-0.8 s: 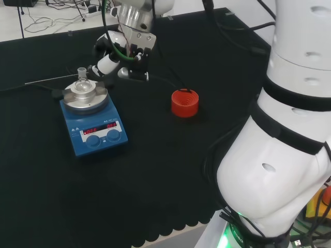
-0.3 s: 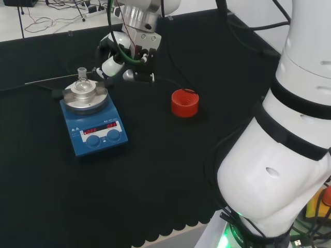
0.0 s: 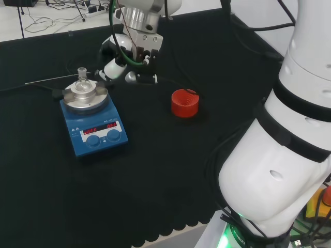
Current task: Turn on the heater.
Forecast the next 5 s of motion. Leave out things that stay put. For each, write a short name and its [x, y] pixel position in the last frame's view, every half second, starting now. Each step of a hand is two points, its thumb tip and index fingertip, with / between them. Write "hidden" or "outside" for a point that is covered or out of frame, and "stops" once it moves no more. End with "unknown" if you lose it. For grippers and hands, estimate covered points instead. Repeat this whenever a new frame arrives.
robot hand: [101, 76]/[102, 61] [107, 94]/[103, 77] [109, 108]/[102, 91] [106, 120]/[98, 104] [105, 132]/[97, 118] [105, 136]/[95, 123] [105, 141]/[93, 129] [105, 143]/[92, 132] [105, 145]/[91, 134] [106, 146]/[91, 136] [106, 147]/[90, 137]

